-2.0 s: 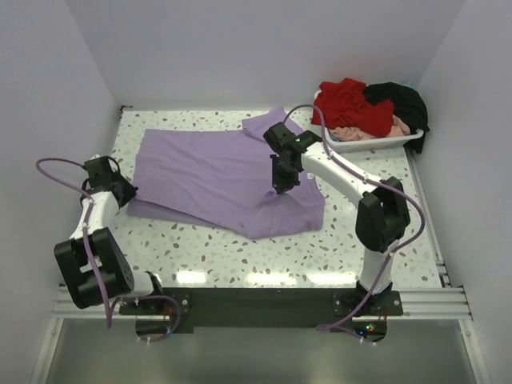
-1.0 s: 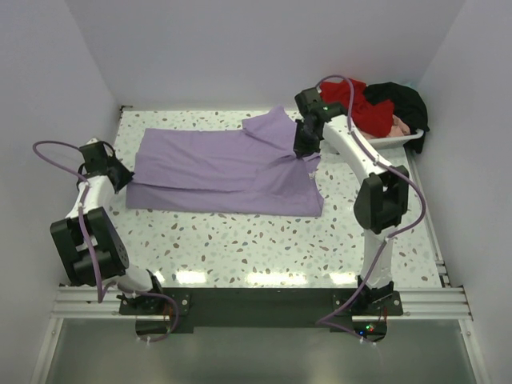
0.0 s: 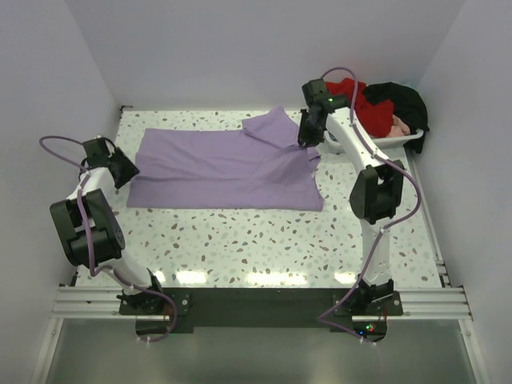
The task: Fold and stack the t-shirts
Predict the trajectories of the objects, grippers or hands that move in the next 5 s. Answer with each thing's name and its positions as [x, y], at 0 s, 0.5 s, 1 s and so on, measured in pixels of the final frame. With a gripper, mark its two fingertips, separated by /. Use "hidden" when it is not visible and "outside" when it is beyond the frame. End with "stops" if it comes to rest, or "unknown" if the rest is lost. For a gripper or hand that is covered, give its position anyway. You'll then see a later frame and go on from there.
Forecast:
purple t-shirt: [230, 166] [230, 166] [230, 166] [230, 169] [231, 174] [234, 186] [235, 193] stops
robot's left gripper: [128, 179]/[138, 171] [139, 179]/[157, 166] [154, 194]/[173, 182] [151, 194]/[169, 181] [149, 199]/[166, 185] [151, 223]/[168, 205] [144, 215]/[163, 199] [145, 219]/[164, 203] [147, 218]/[167, 204] [152, 218]/[172, 205] [154, 217]/[175, 205]
robot's right gripper: [301, 145]/[305, 146] [293, 155]/[317, 159] [306, 192]/[322, 195] [312, 201]/[322, 202] [317, 210]/[318, 210] [326, 232]/[329, 233] [296, 189]/[311, 191] [263, 191]/[274, 192] [265, 191]/[273, 191] stops

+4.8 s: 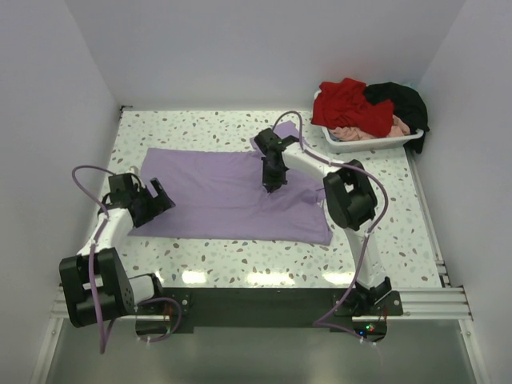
robot's left gripper: [153, 217]/[174, 204] [155, 218]/[176, 205] [156, 217]/[176, 205] [157, 215]/[178, 204] [163, 210]/[185, 201] [197, 195]/[219, 192] [199, 200]/[221, 196] [198, 203]/[220, 200] [197, 207]/[220, 203] [196, 207]/[218, 203] [176, 197]/[198, 188]
robot's right gripper: [270, 191]/[270, 191] [261, 189]/[261, 189] [256, 189]/[256, 189] [246, 186]/[264, 188] [292, 168]/[306, 172] [296, 175]/[309, 179] [295, 179]/[306, 182] [299, 183]/[301, 183] [301, 177]/[303, 178] [300, 178]/[314, 181] [288, 192]/[301, 195]

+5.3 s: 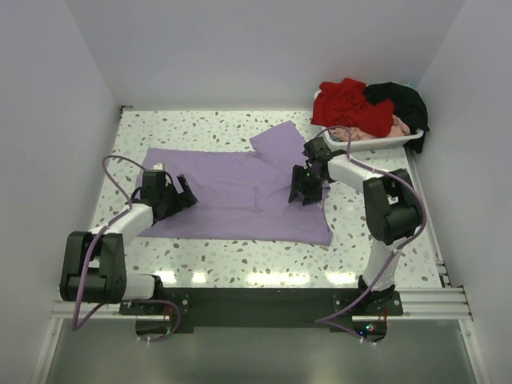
purple t-shirt: [235, 192] [238, 209] [240, 219] stops
robot's left gripper: [174, 211]/[196, 201] [173, 228]/[192, 212] [172, 237]/[190, 219] [165, 188]/[187, 174] [163, 170]/[186, 158] [162, 171]/[185, 159] [161, 170]/[183, 159] [150, 163]/[170, 154] [152, 159]/[162, 156] [152, 170]/[162, 167] [156, 168]/[158, 167]
robot's right gripper: [289, 201]/[303, 204] [298, 221]/[311, 225] [303, 232]/[318, 236] [294, 162]/[309, 165] [291, 144]/[305, 146] [296, 147]/[309, 148] [296, 144]/[308, 145] [305, 145]/[306, 145] stops

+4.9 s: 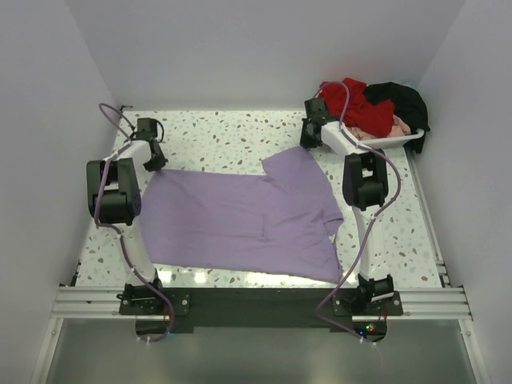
purple t-shirt: [240, 219] [242, 215] [245, 197] [245, 190] [243, 198] [242, 202] [242, 204] stops
robot's left gripper: [156, 169]/[159, 168] [160, 164]/[160, 164] [167, 139]/[167, 139] [169, 154]/[170, 154] [162, 165]/[163, 165] [156, 170]/[156, 170] [151, 171]/[152, 171] [146, 174]/[146, 174] [140, 185]/[150, 181] [144, 182]/[160, 175] [160, 183]/[175, 177]
robot's right gripper: [306, 147]/[306, 147] [310, 145]/[310, 145] [315, 107]/[315, 107] [317, 123]/[317, 123] [317, 159]/[317, 159] [321, 175]/[321, 175] [323, 197]/[323, 197] [329, 205]/[329, 205] [328, 214]/[329, 214] [308, 203]/[322, 206] [287, 190]/[298, 192]

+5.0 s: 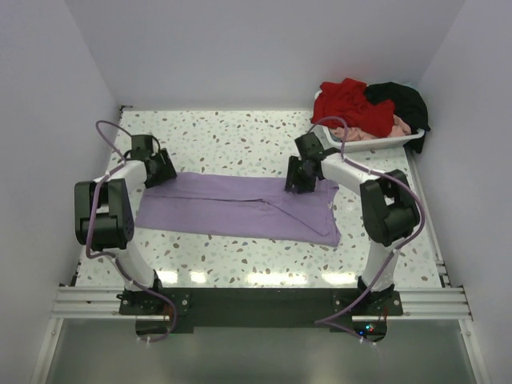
robot's left gripper: [160, 183]/[175, 176] [158, 182]/[173, 176] [156, 186]/[172, 179] [157, 187]/[172, 180] [157, 187]/[172, 180] [157, 187]/[172, 180] [155, 173]/[170, 166] [157, 175]/[171, 167] [157, 178]/[171, 170] [156, 177]/[170, 169] [151, 177]/[165, 169]
robot's right gripper: [286, 189]/[297, 192] [287, 194]/[293, 195] [285, 195]/[285, 195] [280, 207]/[280, 207] [269, 221]/[272, 221] [271, 213]/[289, 212] [311, 169]/[327, 175] [315, 170]/[330, 176] [322, 177]/[330, 180] [326, 179]/[327, 180] [334, 178]/[334, 178]

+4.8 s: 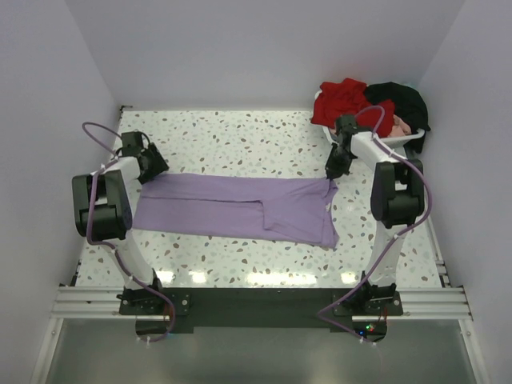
purple t-shirt: [238, 208] [237, 206] [236, 206] [236, 206] [236, 206] [234, 205] [229, 203] stops
robot's left gripper: [152, 178]/[166, 169] [151, 177]/[165, 169] [150, 177]/[164, 170] [157, 172]/[172, 166] [169, 178]/[185, 172] [159, 190]/[174, 182] [146, 201]/[161, 192] [141, 191]/[158, 182] [176, 188]/[193, 183] [179, 203]/[196, 198] [184, 216]/[200, 209]
robot's right gripper: [330, 179]/[330, 179] [332, 177]/[339, 180] [334, 176]/[347, 181] [312, 166]/[324, 170] [311, 180]/[318, 182] [313, 175]/[321, 178] [295, 159]/[305, 162] [284, 149]/[296, 153] [279, 147]/[292, 150] [279, 168]/[292, 171] [271, 150]/[283, 154]

